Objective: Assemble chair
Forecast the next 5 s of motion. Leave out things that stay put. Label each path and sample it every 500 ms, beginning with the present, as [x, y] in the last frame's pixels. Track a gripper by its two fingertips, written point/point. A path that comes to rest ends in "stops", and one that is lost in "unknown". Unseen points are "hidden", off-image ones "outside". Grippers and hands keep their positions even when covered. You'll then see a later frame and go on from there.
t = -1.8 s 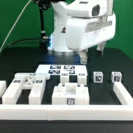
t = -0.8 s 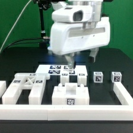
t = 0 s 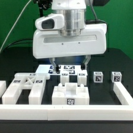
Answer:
white chair seat: [71, 95] [74, 95] [78, 95] [81, 95] [83, 95] [99, 97] [107, 99] stops
gripper: [58, 71]/[80, 70] [50, 87]/[73, 86] [53, 92]/[76, 91] [63, 92]/[66, 92] [64, 92]/[65, 92] [78, 94]/[80, 94] [87, 99]/[88, 99] [83, 98]/[91, 98] [76, 99]/[99, 98] [75, 98]/[99, 98] [71, 77]/[94, 76]

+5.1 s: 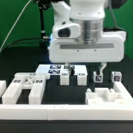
white chair leg: [82, 78] [82, 78] [82, 78] [82, 78] [81, 78] [81, 78] [81, 78] [82, 77] [85, 74] [87, 68] [94, 63]
gripper: [74, 75]/[96, 75] [75, 74]/[97, 74] [77, 68]/[97, 68] [79, 73]/[98, 73] [79, 74]/[97, 74] [78, 74]/[97, 74] [76, 76]/[95, 77] [80, 78]/[91, 78] [81, 78]/[89, 78] [83, 72]/[92, 73] [95, 59]/[104, 58]

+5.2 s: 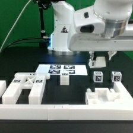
white chair seat: [107, 99] [107, 99] [107, 99] [107, 99] [107, 99] [107, 99] [106, 99] [104, 98] stops
white chair leg: [97, 62] [106, 54] [112, 63] [124, 72] [120, 78] [124, 83] [124, 86] [120, 88] [119, 89] stops
gripper: [96, 59]/[105, 59] [103, 47]/[114, 46] [108, 50]/[120, 49] [119, 57]/[131, 56] [114, 64]/[125, 63] [120, 68]/[131, 67] [119, 72]/[130, 71] [115, 76]/[125, 76] [111, 77]/[129, 75] [108, 77]/[132, 75] [110, 78]/outside

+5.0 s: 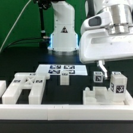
white chair seat: [104, 98] [104, 98] [104, 98] [103, 98] [105, 98] [107, 99] stops
white chair leg: [118, 89] [118, 89] [118, 89] [117, 89] [119, 89] [122, 90] [123, 91] stops
gripper: [110, 78]/outside [108, 85]/[132, 82] [104, 83]/[130, 80] [108, 85]/[126, 84] [113, 84]/[125, 86] [116, 84]/[123, 88] [114, 83]/outside [111, 85]/outside [114, 89]/outside [117, 88]/[129, 89] [114, 88]/[122, 91]

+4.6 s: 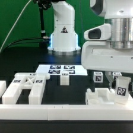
gripper: [116, 88]/[128, 90] [114, 88]/[122, 91] [108, 86]/outside [110, 88]/outside [118, 90]/[132, 88] [117, 89]/[129, 90] [117, 88]/[125, 91] [110, 87]/[132, 91] [111, 88]/outside [108, 91]/[131, 87] [114, 90]/[125, 89]

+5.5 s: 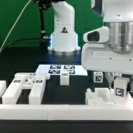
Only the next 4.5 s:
gripper: [116, 88]/[128, 90] [119, 88]/[126, 91] [121, 88]/[124, 92] [121, 88]/[122, 93] [120, 79]/[125, 88] [113, 71]/[121, 78] [103, 71]/[113, 77] [95, 69]/[110, 72] [81, 75]/[103, 76] [71, 78]/[93, 78]

